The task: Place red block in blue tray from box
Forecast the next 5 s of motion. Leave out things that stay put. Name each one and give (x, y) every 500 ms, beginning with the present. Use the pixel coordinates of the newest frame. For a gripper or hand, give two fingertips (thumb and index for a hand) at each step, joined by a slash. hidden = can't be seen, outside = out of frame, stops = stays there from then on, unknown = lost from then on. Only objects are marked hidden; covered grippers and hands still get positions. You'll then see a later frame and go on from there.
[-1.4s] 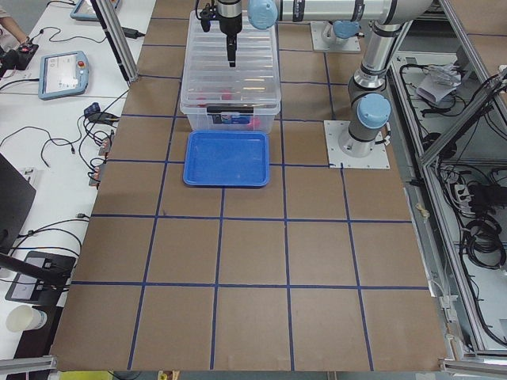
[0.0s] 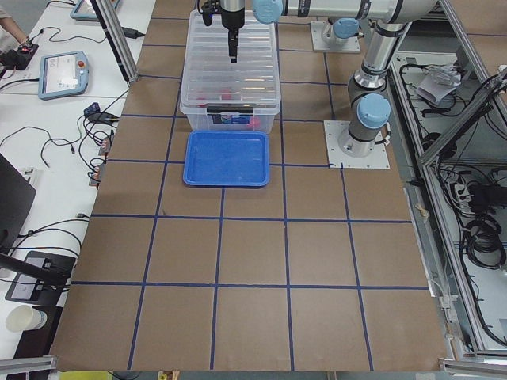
clear plastic box lid: (231, 61) (231, 60) (231, 59) (231, 58) (231, 57) (231, 53) (231, 44) (231, 39) (231, 34) stops
robot's right gripper: outside (233, 7)/outside (232, 12)/(235, 2) (232, 15)/(235, 5) (231, 15)/(234, 5) (230, 12)/(233, 2) (230, 5)/outside outside outside stops

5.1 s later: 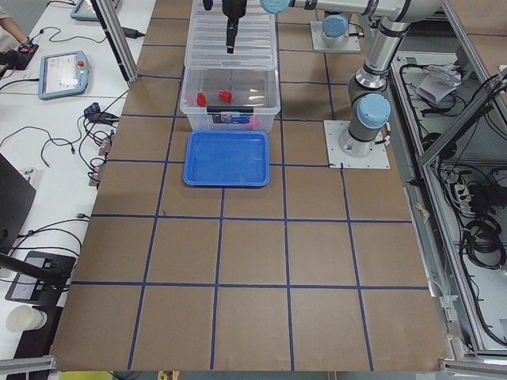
robot's left gripper: (230, 54)/(233, 38) (221, 64)/(225, 48) (219, 87)/(224, 72) (223, 103)/(227, 88) (225, 110)/(229, 95) (225, 115)/(228, 101) (224, 120)/(228, 106) (224, 121)/(227, 109) (222, 117)/(224, 112) (218, 107)/(219, 102) (219, 92)/(219, 86)

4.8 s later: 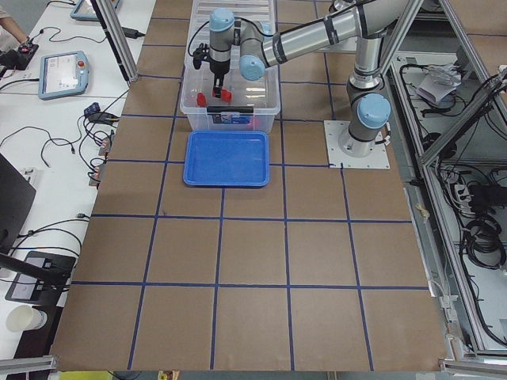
red block: (222, 93) (225, 113) (228, 132) (230, 149) (234, 156) stops
human hand: (29, 40)/(27, 45) (22, 32)/(21, 34) (14, 24)/(14, 23) (8, 18)/(9, 14) (8, 18)/(9, 14) (9, 19)/(11, 15) (13, 23)/(14, 21) (20, 31)/(20, 32) (27, 38)/(25, 42) stops
robot's left gripper: (218, 98)/(220, 92) (218, 97)/(218, 90) (221, 132)/(221, 125) (229, 156)/(229, 149) (230, 161)/(230, 151) (223, 145)/(224, 126) (222, 102)/(223, 83) (234, 75)/(234, 59) stops

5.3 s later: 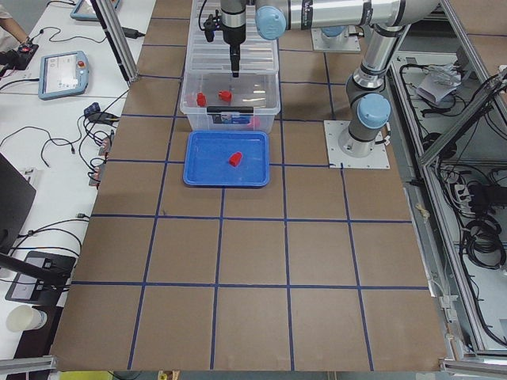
clear plastic box lid: (232, 36) (232, 42) (231, 48) (231, 54) (231, 56) (231, 57) stops
robot's right gripper: outside outside (231, 4)/outside (231, 9)/outside (231, 10)/outside (231, 11)/(235, 1) (231, 11)/(234, 1) outside outside outside outside

